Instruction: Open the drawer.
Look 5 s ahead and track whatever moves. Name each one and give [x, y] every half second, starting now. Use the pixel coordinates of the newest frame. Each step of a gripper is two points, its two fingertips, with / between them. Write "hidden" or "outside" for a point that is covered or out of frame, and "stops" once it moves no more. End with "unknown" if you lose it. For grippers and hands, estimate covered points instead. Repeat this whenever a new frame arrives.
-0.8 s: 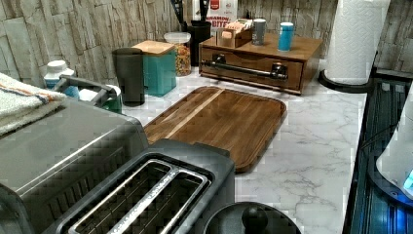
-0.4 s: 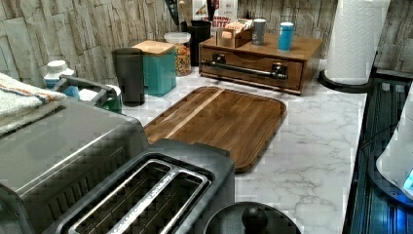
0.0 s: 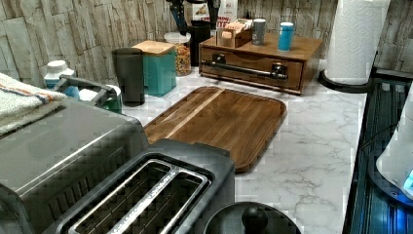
black robot gripper: [183, 35]/[214, 30] [192, 35]/[214, 30] [214, 34]/[228, 30] [225, 40]/[238, 35] [226, 51]/[239, 43] [227, 61]/[241, 52] [228, 71]/[242, 60] [228, 78]/[242, 66] [230, 85]/[243, 73] [236, 91]/[246, 79] [230, 91]/[246, 79]

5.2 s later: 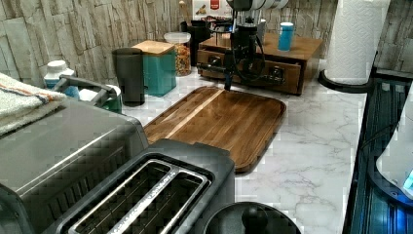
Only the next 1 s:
wooden drawer with black handle: [256, 63] [253, 65] [244, 73]
black robot gripper: [227, 90]/[246, 78] [221, 95]/[241, 82] [209, 106]/[229, 92]

